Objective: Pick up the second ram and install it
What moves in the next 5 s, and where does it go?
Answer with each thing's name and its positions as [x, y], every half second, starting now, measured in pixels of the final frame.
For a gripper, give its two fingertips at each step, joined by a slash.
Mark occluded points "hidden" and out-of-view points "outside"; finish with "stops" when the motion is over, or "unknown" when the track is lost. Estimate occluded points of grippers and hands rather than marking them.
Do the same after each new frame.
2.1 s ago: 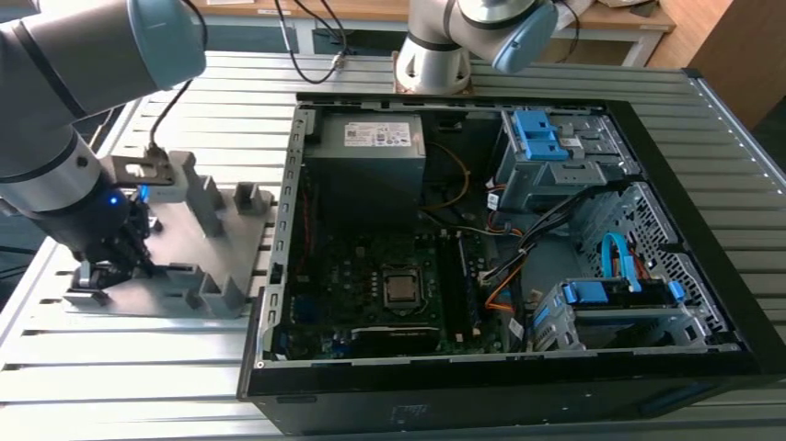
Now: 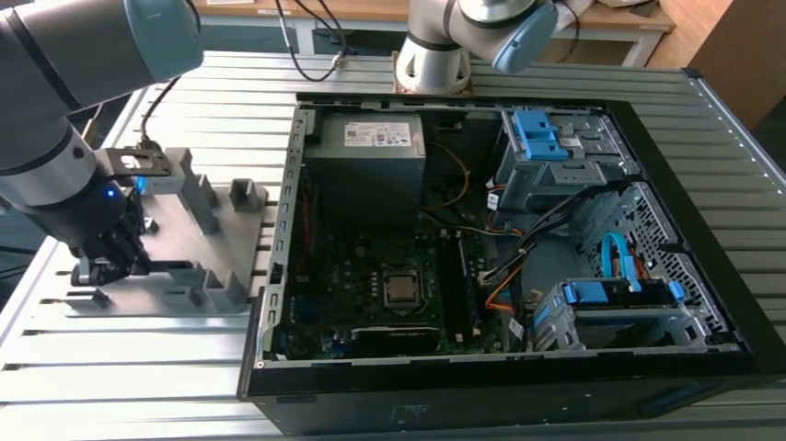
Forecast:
RAM stick: [131, 267] [128, 264] [126, 261] [125, 258] [123, 255] [121, 252] [118, 250] [116, 247] [113, 244] [111, 241] [108, 238]
gripper: [142, 268]/[141, 271] [139, 265]/[138, 268] [137, 262]/[136, 265] [134, 260]/[133, 263] [132, 257]/[131, 260] [130, 254]/[129, 257] [128, 252]/[127, 255] [126, 249]/[125, 253] [124, 247]/[122, 250] [121, 244]/[120, 247] [118, 240]/[116, 243]

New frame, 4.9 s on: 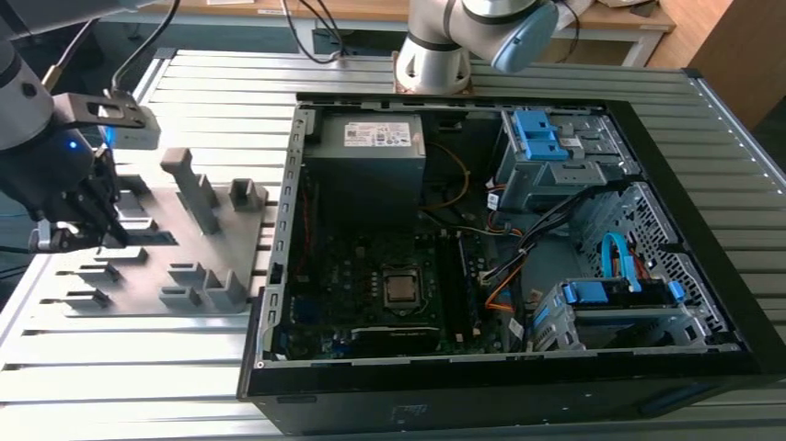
RAM stick: [108, 239] [105, 235] [103, 232] [100, 228] [97, 225] [94, 221] [90, 217] [87, 212] [85, 208] [81, 204] [77, 200]
gripper: [118, 241]/[117, 244] [115, 237]/[114, 240] [113, 234]/[111, 237] [110, 231]/[109, 234] [107, 228]/[106, 231] [104, 224]/[102, 227] [100, 220]/[99, 223] [97, 216]/[96, 219] [94, 212]/[92, 215] [90, 208]/[89, 211] [87, 204]/[85, 207]

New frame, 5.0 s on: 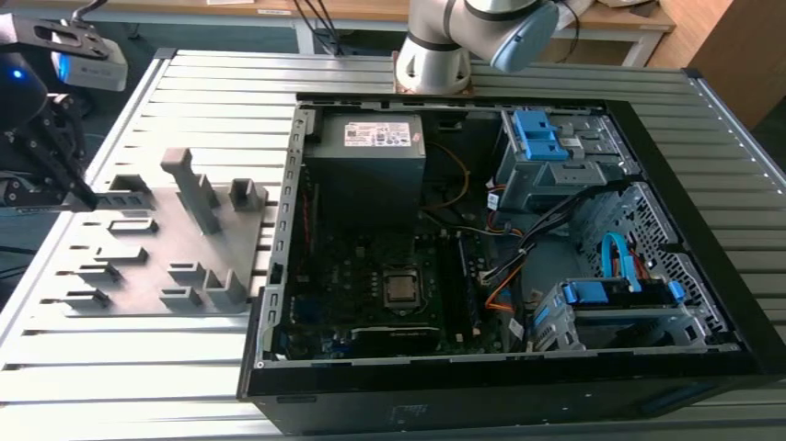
RAM stick: [77, 200] [74, 197] [71, 193] [68, 188] [65, 183] [60, 178] [54, 173] [49, 168] [44, 162] [39, 156] [34, 151]
gripper: [87, 204]/[85, 207] [84, 200]/[82, 204] [80, 196]/[78, 199] [76, 191]/[74, 194] [72, 186]/[70, 189] [68, 182]/[66, 185] [63, 176]/[62, 180] [59, 171]/[57, 175] [54, 166]/[52, 169] [49, 160]/[47, 164] [44, 154]/[42, 158]

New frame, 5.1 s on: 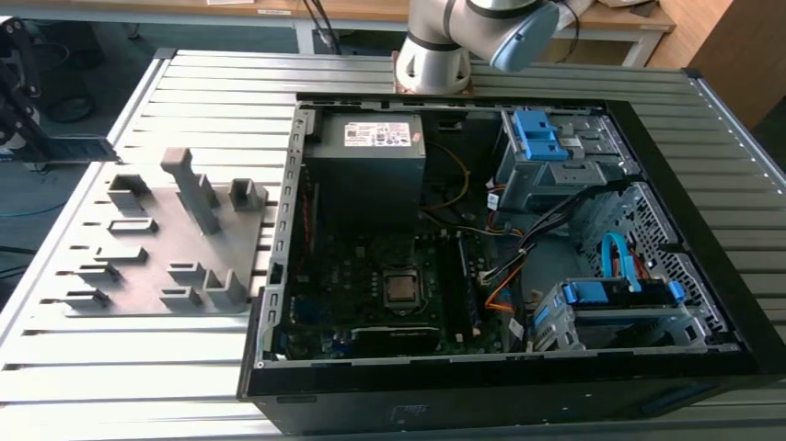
RAM stick: [33, 149] [28, 143] [23, 138] [16, 130] [14, 125] [17, 125] [36, 126] [61, 127] [84, 127] [103, 128] [123, 128]
gripper: [43, 153]/[41, 157] [39, 147]/[36, 151] [34, 142]/[32, 146] [27, 134]/[25, 138] [24, 130]/[22, 134] [25, 130]/[23, 134] [46, 131]/[44, 135] [75, 132]/[73, 135] [102, 133]/[100, 136] [122, 133]/[120, 137] [140, 134]/[138, 137]

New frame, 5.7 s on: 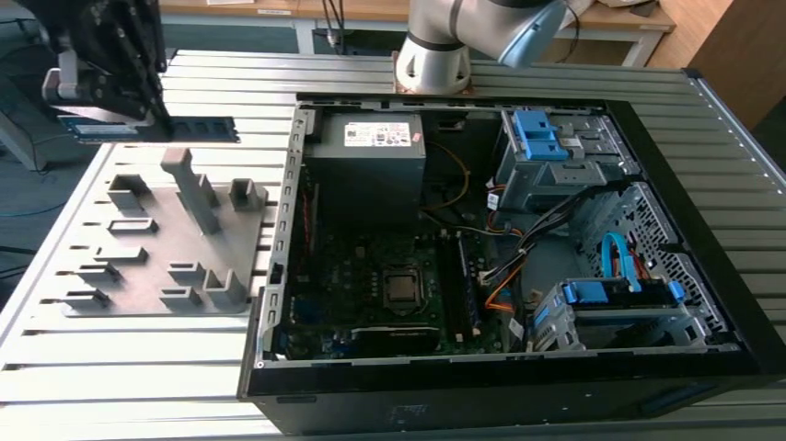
RAM stick: [150, 129] [170, 129] [191, 129] [212, 130] [231, 130] [250, 130] [269, 131] [288, 131] [307, 132] [326, 132] [341, 132]
gripper: [165, 134]/[164, 138] [185, 135]/[184, 138] [205, 135]/[204, 138] [224, 135]/[223, 139] [243, 136]/[242, 139] [262, 136]/[261, 140] [279, 136]/[279, 140] [296, 137]/[295, 140] [313, 137]/[312, 141] [331, 137]/[331, 141] [347, 138]/[347, 141]

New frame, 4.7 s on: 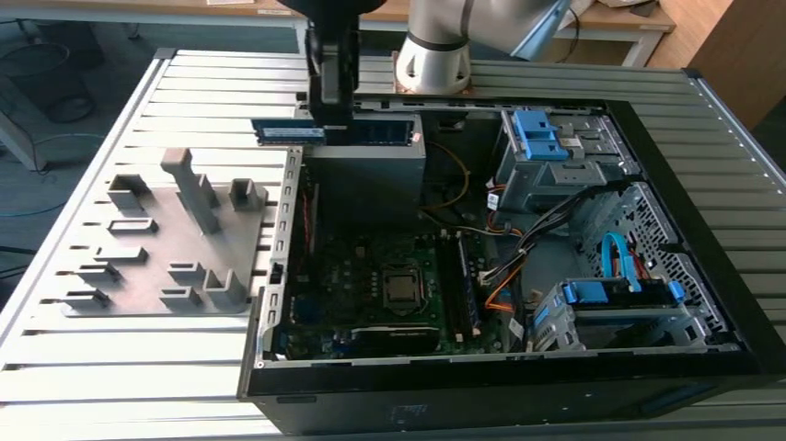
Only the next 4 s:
RAM stick: [334, 132] [349, 132] [366, 133] [380, 133] [395, 134] [409, 134] [422, 135] [428, 141] [429, 148]
gripper: [338, 138]/[338, 141] [353, 138]/[353, 141] [370, 138]/[370, 142] [384, 138]/[384, 142] [399, 139]/[399, 142] [413, 139]/[414, 142] [427, 140]/[428, 143] [429, 145]/[429, 149] [428, 153]/[429, 156]

